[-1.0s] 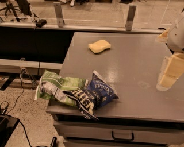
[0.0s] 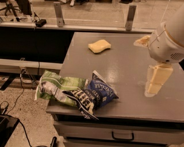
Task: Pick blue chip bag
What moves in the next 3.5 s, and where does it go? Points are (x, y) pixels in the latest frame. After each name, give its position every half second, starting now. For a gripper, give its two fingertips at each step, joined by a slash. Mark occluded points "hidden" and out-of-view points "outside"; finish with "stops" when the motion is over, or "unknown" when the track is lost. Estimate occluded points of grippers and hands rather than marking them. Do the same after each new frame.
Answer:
blue chip bag: (92, 96) (92, 96) (92, 96) (92, 96) (90, 97) (88, 95) (90, 83) (91, 72)
robot gripper: (134, 44)/(148, 96) (113, 50)/(136, 101) (94, 58)/(126, 107) (81, 72)/(116, 113) (80, 84)/(103, 110) (83, 88)/(96, 103) (86, 75)/(97, 90) (89, 62)/(98, 77)

